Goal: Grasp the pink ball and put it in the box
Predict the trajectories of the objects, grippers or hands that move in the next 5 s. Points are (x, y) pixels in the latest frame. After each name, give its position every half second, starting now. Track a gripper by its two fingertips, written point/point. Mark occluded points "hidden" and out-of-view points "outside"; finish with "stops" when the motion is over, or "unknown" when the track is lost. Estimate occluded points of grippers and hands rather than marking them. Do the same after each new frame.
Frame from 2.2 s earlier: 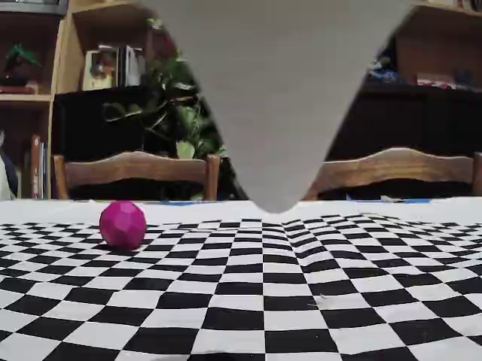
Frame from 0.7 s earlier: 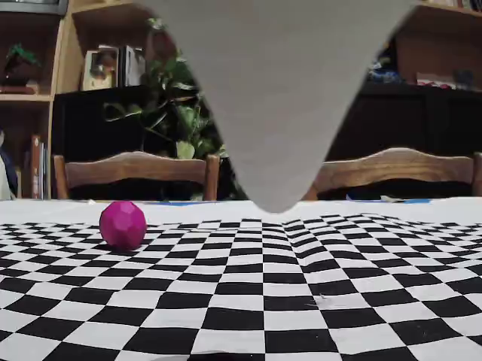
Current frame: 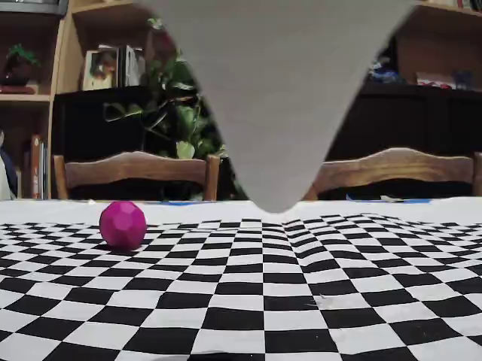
pink faceted ball: (123, 226) (123, 226) (123, 226) (123, 226) (120, 226) (117, 226) (113, 226) (111, 226) (111, 226) (112, 226) (119, 226)
white robot gripper: (271, 206)/(276, 210) (271, 206)/(276, 209) (271, 205)/(276, 209) (270, 205)/(276, 208) (266, 95)/(271, 100) (262, 8)/(267, 13) outside outside outside outside outside

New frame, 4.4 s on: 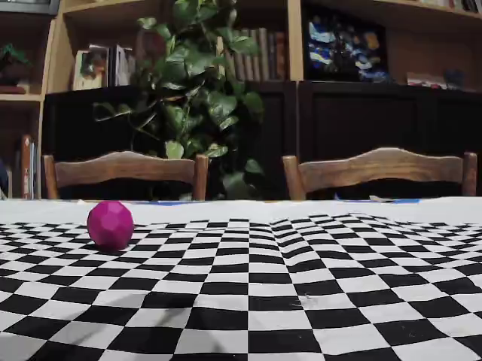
pink faceted ball: (111, 226) (118, 226) (124, 226) (154, 225) (189, 225) (218, 225) (246, 224) (267, 224) (270, 224) (273, 224) (274, 223)

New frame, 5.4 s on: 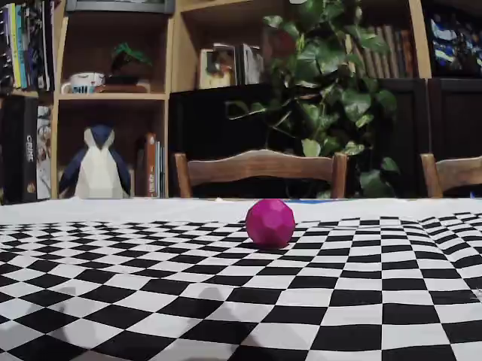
pink faceted ball: (270, 223) (266, 223) (264, 223) (262, 223) (252, 223) stops
white robot gripper: (133, 0)/(296, 2) (136, 13)/(296, 14) (140, 22)/(295, 23) (143, 29)/(294, 30) (145, 41)/(292, 42) (146, 53)/(292, 54) (148, 64)/(292, 66) (149, 75)/(291, 78) (154, 88)/(290, 91) (159, 100)/(289, 103) (164, 112)/(287, 115)

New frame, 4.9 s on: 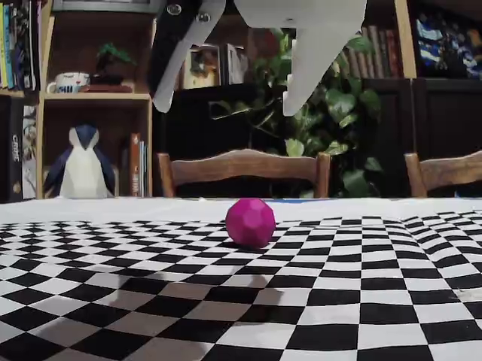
pink faceted ball: (250, 223) (250, 223) (250, 223) (248, 223) (245, 223) (242, 223) (240, 223) (238, 223) stops
white robot gripper: (163, 110)/(288, 113) (168, 122)/(287, 126) (172, 135)/(286, 139) (174, 142)/(285, 146) (176, 147)/(284, 151) (178, 152)/(284, 156) (181, 162)/(283, 166) (183, 171)/(282, 174) (186, 178)/(281, 181) (188, 184)/(280, 187) (190, 190)/(279, 193)

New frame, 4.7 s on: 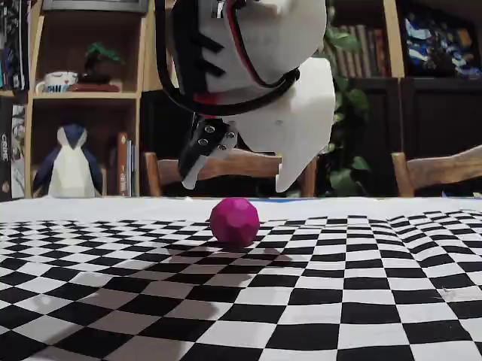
white robot gripper: (189, 187)/(279, 190) (190, 192)/(279, 195) (192, 197)/(279, 200) (193, 202)/(279, 205) (193, 208)/(279, 211) stops

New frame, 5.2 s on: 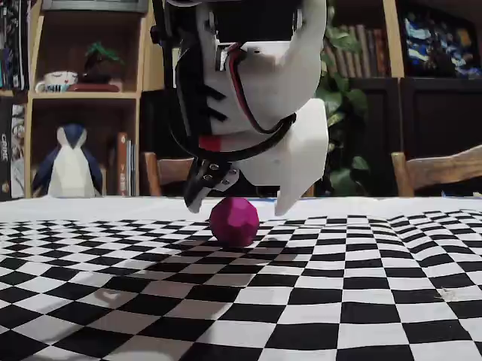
pink faceted ball: (234, 223) (239, 222) (244, 221) (248, 220) (250, 220) (251, 207) (251, 175) (251, 143) (250, 106) (249, 72) (249, 53)
white robot gripper: (194, 211)/(279, 214) (204, 214)/(279, 216) (214, 218)/(279, 218) (219, 219)/(279, 219) (222, 218)/(279, 219) (223, 206)/(279, 208) (222, 176)/(279, 177) (221, 144)/(279, 144) (218, 108)/(281, 108) (215, 76)/(283, 76) (212, 58)/(285, 58)

